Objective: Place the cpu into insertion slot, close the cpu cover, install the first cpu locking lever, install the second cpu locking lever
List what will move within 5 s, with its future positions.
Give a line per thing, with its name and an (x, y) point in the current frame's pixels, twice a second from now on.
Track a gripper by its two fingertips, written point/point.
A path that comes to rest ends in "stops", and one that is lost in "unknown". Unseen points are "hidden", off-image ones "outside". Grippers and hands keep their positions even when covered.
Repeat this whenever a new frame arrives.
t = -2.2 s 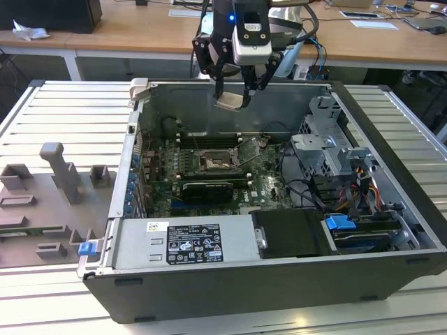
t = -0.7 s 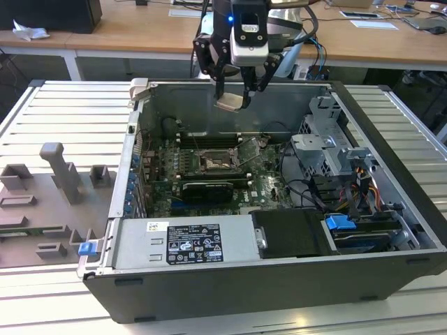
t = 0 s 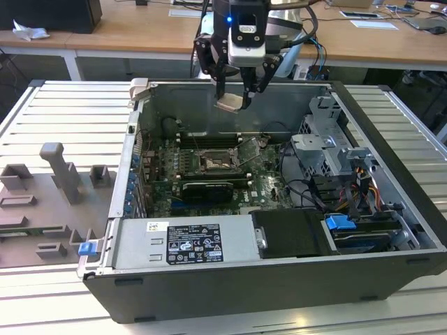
silver CPU chip: (230, 103) (231, 103) (231, 103) (231, 104) (231, 106) (231, 108) (231, 110) (231, 112) (231, 113) stops
gripper: (244, 109)/(222, 101) (244, 110)/(222, 101) (244, 110)/(223, 102) (244, 112)/(223, 102) (244, 114)/(224, 103) (244, 116)/(225, 105) (243, 118)/(225, 107) (243, 120)/(225, 108) (243, 121)/(226, 109) stops

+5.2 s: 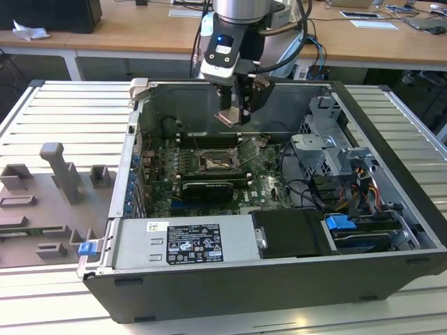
silver CPU chip: (231, 117) (231, 118) (231, 119) (231, 120) (231, 121) (231, 122) (231, 123) (231, 124) stops
gripper: (242, 125)/(227, 113) (242, 127)/(227, 114) (242, 128)/(227, 115) (242, 129)/(227, 116) (241, 130)/(228, 117) (241, 131)/(228, 118) (241, 132)/(228, 119) (241, 133)/(228, 120) stops

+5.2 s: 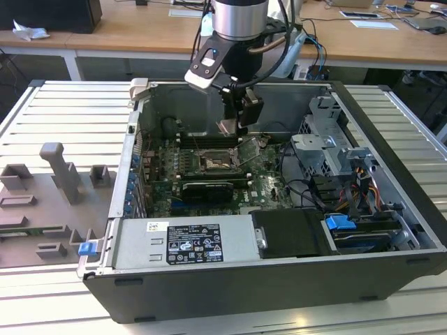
silver CPU chip: (231, 127) (231, 128) (231, 129) (231, 130) (230, 134) (230, 137) (229, 140) (227, 143) (225, 146) (223, 149) (222, 151)
gripper: (240, 137)/(230, 122) (240, 138)/(231, 123) (239, 139)/(231, 124) (239, 140)/(231, 125) (236, 144)/(230, 130) (235, 148)/(230, 133) (233, 152)/(231, 137) (230, 155)/(229, 140) (227, 158)/(226, 143) (227, 160)/(225, 145) (225, 162)/(223, 147)

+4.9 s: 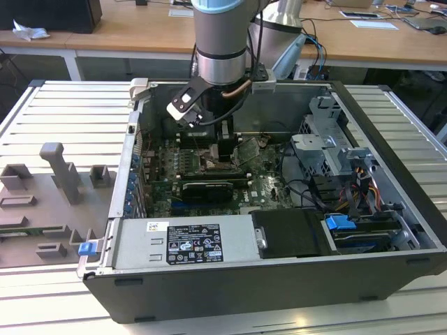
gripper: (225, 162)/(223, 147) (223, 162)/(222, 147) (221, 162)/(220, 148) (221, 164)/(219, 150) (220, 166)/(219, 152) stops

